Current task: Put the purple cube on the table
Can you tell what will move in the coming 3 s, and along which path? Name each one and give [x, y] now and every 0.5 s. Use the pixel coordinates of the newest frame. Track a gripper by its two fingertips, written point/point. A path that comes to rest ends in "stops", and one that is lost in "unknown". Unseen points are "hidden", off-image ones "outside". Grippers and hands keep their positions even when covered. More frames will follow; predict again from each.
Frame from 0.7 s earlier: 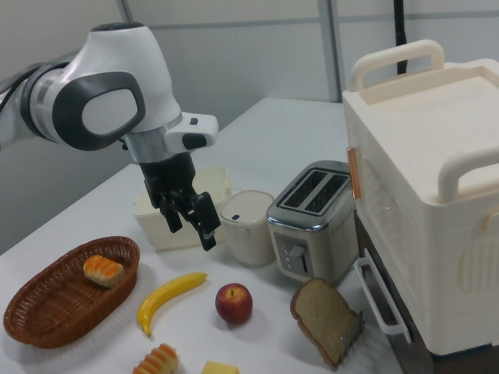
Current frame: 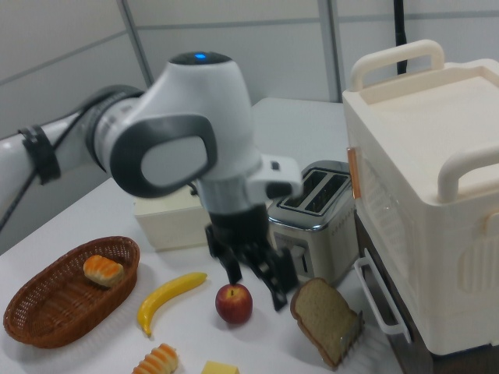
purple cube: hidden hidden hidden hidden hidden [249, 302] [239, 330]
gripper: [279, 305]/[238, 282] outside outside outside [278, 333]/[256, 323] [256, 309]/[228, 296] [249, 281]/[217, 266]

